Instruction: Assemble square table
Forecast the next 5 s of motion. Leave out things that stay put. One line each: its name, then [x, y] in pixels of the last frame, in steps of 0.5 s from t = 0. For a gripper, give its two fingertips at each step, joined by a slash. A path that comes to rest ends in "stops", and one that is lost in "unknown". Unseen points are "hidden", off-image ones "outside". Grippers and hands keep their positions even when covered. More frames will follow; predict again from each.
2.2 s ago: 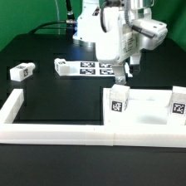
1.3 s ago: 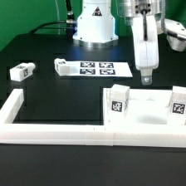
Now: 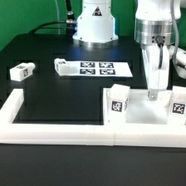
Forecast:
white square tabletop with two legs: [146, 109] [146, 109] [146, 109] [147, 110] [139, 106] [125, 102] [111, 99] [103, 96] [117, 94] [109, 92] [111, 92]
gripper: [149, 86]/[152, 98] [136, 89]/[138, 102] [136, 93]/[137, 97] [137, 94]/[137, 95] [136, 94]/[136, 95] [98, 85]/[100, 86] [82, 85]/[84, 86] [69, 86]/[71, 86] [82, 93]/[84, 93] [79, 94]/[81, 94] [97, 103]/[98, 102]

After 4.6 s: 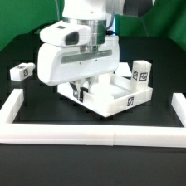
white square tabletop with two legs: [106, 91] [112, 93] [119, 95] [129, 99] [143, 105] [146, 107] stops
gripper: [80, 97]/[82, 96] [95, 103]/[97, 102] [123, 110]/[123, 110] [131, 113]/[130, 112] [151, 123]/[150, 122] [150, 126]/[149, 124] [152, 131]/[146, 120] [151, 131]/[146, 120] [119, 95]/[118, 86] [114, 94]/[115, 85] [73, 76]/[87, 69]

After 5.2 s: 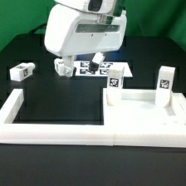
white table leg: [62, 67] [62, 67] [62, 67] [62, 67] [62, 67] [62, 67] [62, 67] [62, 67] [64, 67] [64, 67] [67, 50]
gripper: [71, 75]/[90, 70] [65, 70]/[89, 69] [65, 65]/[89, 62] [58, 62]/[82, 58] [58, 61]/[81, 57] [55, 60]/[76, 56] [54, 62]/[75, 58] [53, 68]/[74, 65] [58, 68]/[69, 66] [59, 68]/[68, 66] [62, 46]/[72, 45]

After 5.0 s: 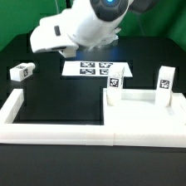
white table leg: [67, 50] [74, 43] [82, 35] [95, 31] [130, 42] [143, 53] [154, 66] [172, 72] [177, 83] [179, 94] [182, 97]
gripper: [62, 46]/[72, 45] [61, 45]/[72, 44] [77, 33]/[90, 33] [88, 28]/[102, 28] [128, 39]/[143, 40] [154, 50]/[169, 51] [154, 64]/[169, 64] [179, 65]/outside [168, 77]/[183, 76] [174, 90]/outside [176, 93]/outside

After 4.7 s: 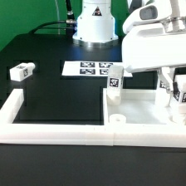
white table leg: [182, 98] [181, 97] [180, 95] [184, 97] [182, 99] [179, 96] [180, 96] [180, 98] [180, 102] [180, 104] [180, 104]
gripper: [176, 92]/outside [175, 94]/outside [173, 89]/outside [177, 92]/outside [175, 92]/outside [171, 91]/[184, 89] [170, 90]/[184, 89] [172, 94]/[184, 92] [171, 100]/[184, 98] [165, 102]/outside [162, 102]/outside

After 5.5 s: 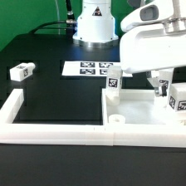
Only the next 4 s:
gripper: [165, 96]/outside [166, 98]/outside [169, 98]/outside [176, 95]/outside [171, 97]/outside [179, 96]/outside [168, 94]/outside [163, 97]/outside [173, 96]/outside

